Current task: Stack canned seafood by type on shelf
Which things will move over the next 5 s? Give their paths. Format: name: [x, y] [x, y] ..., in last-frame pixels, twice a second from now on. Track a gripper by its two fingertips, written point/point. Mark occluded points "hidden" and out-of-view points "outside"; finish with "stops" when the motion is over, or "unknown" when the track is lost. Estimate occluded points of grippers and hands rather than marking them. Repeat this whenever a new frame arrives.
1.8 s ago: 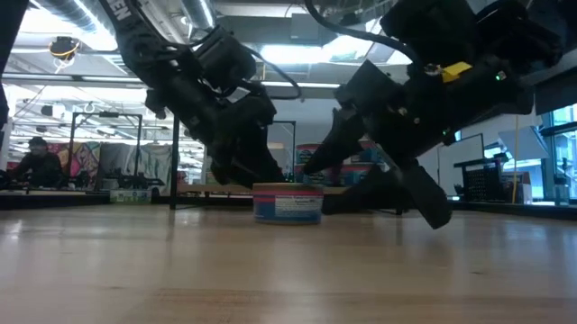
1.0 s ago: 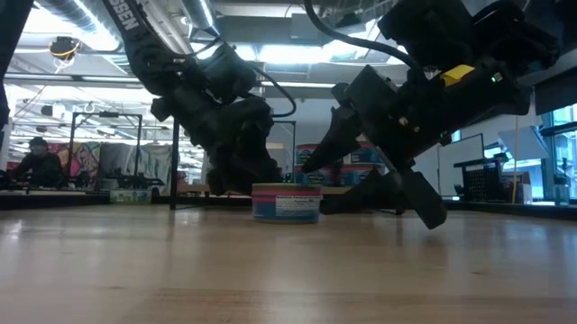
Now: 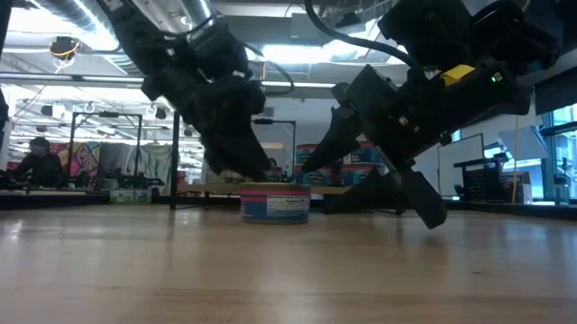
blue and pink seafood can: [275, 203] [283, 203] [291, 203] [294, 193] [293, 193] [292, 186] [295, 175] [278, 117] [264, 99] [262, 131] [264, 144]
robot's left gripper: [265, 177]/[268, 165] [260, 178]/[258, 178] [271, 196]/[271, 196] [275, 196]/[275, 196] [275, 196]/[275, 196] [273, 199]/[273, 199] [268, 189]/[268, 188] [231, 148]/[231, 148] [185, 155]/[185, 155] [190, 148]/[189, 148] [190, 149]/[189, 148]
robot's right gripper: [322, 210]/[304, 171] [318, 207]/[301, 170] [318, 207]/[300, 170] [325, 212]/[305, 171] [311, 214]/[294, 174] [306, 212]/[296, 186] [307, 204]/[298, 180] [288, 131]/[288, 112] [269, 104]/[272, 92] [266, 144]/[270, 133] [270, 155]/[274, 145]

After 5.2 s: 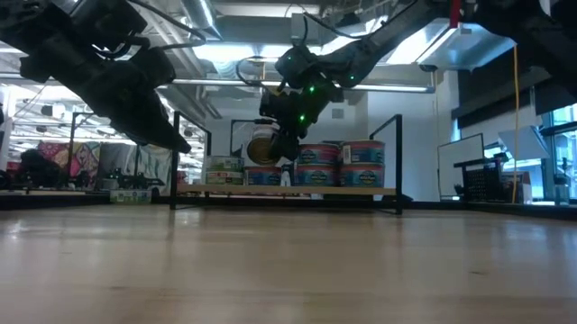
robot's left gripper: [190, 149]/[189, 149] [189, 149]/[189, 149] [189, 149]/[189, 149] [189, 149]/[189, 149] [189, 149]/[189, 149] [189, 149]/[189, 149] [189, 150]/[189, 150] [196, 141]/[196, 141] [167, 120]/[158, 112] outside outside
robot's right gripper: [271, 156]/[275, 145] [268, 160]/[274, 144] [278, 163]/[282, 148] [275, 164]/[279, 149] [280, 162]/[284, 145] [282, 155]/[285, 139] [283, 152]/[285, 135] [270, 122]/[259, 119] [346, 225]/[328, 209] [278, 208]/[275, 194] [282, 208]/[274, 201]

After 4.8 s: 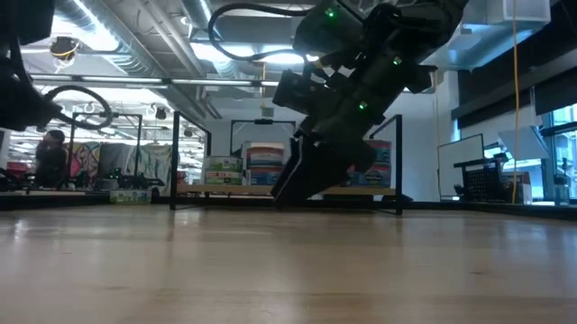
green seafood can: hidden [54, 207] [201, 211] [213, 211] [214, 211] [226, 211] [240, 206] [242, 203] [240, 198] [239, 194] [258, 155]
robot's left gripper: outside [61, 190]/[24, 191] [207, 189]/[186, 192] [221, 147]/[204, 144] [212, 179]/[197, 177] [216, 197]/[202, 196] [225, 202]/[216, 196] [228, 201]/[221, 191] [228, 200]/[222, 190] [229, 199]/[225, 189] [207, 170]/[202, 161]
robot's right gripper: [277, 206]/[273, 195] [313, 228]/[300, 215] [356, 221]/[337, 211] [300, 192]/[289, 189] [259, 164]/[249, 161] [250, 183]/[238, 173] [260, 209]/[244, 171] [273, 223]/[253, 180] [262, 231]/[243, 191] [258, 221]/[250, 199] [274, 152]/[268, 135]

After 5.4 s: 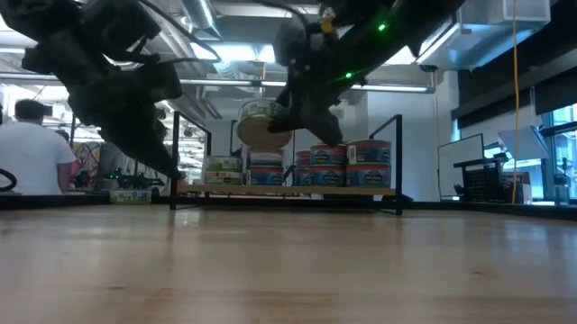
green seafood can: [264, 125] [273, 157] [255, 158] [238, 159] [223, 161] [220, 167] [220, 174] stops
robot's left gripper: [179, 176]/[176, 172] [184, 167]/[182, 163] [187, 165]/[184, 161] [188, 164]/[186, 160] [166, 178]/[163, 175] [143, 186]/[137, 183] [143, 186]/[138, 183] [146, 177]/[140, 172] [108, 118]/[82, 100] outside outside
robot's right gripper: [271, 129]/[270, 116] [276, 159]/[278, 149] [273, 164]/[275, 154] [252, 142]/[256, 134] [226, 162]/[231, 154] [217, 170]/[227, 155] [215, 169]/[231, 158] [211, 139]/[223, 128] [301, 193]/[299, 179] [293, 206]/[294, 193] [291, 206]/[291, 194]

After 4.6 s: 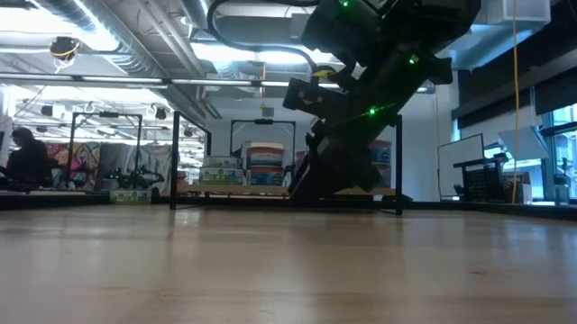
green seafood can: hidden hidden hidden hidden hidden [64, 213] [161, 212] [167, 212] [168, 211] [170, 210] [177, 208]
robot's left gripper: outside outside outside outside outside [90, 190]/[43, 198] [193, 155]/[175, 154] [178, 168]/[157, 163] [186, 189]/[168, 188] [181, 196]/[169, 189] [185, 199]/[180, 189]
robot's right gripper: [290, 205]/[290, 192] [291, 207]/[291, 194] [291, 207]/[291, 194] [291, 208]/[290, 195] [291, 208]/[290, 195] [291, 208]/[290, 195] [305, 197]/[300, 183] [253, 167]/[247, 160] [239, 171]/[235, 165] [220, 177]/[211, 137] [192, 219]/[183, 165]

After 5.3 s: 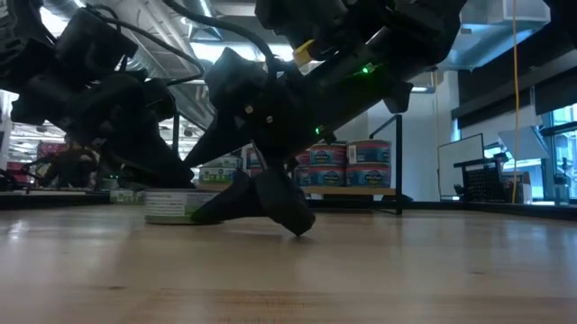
green seafood can: [182, 207] [175, 208] [168, 208] [165, 205] [165, 205] [165, 205] [161, 203] [155, 197] [167, 193] [200, 170] [223, 149]
robot's left gripper: [188, 199]/[186, 189] [183, 187]/[171, 181] [165, 199]/[148, 197] [158, 199]/[145, 196] [159, 198]/[146, 194] [159, 198]/[146, 194] [156, 198]/[143, 194] [160, 193]/[149, 189] [165, 186]/[156, 179] [171, 153]/[164, 144] [155, 182]/[150, 175]
robot's right gripper: [198, 219]/[190, 167] [200, 217]/[199, 170] [191, 213]/[193, 168] [192, 207]/[194, 164] [200, 216]/[189, 165] [196, 221]/[179, 177] [189, 246]/[169, 198] [183, 238]/[176, 211] [186, 222]/[182, 204] [235, 191]/[229, 177] [243, 138]/[241, 127]

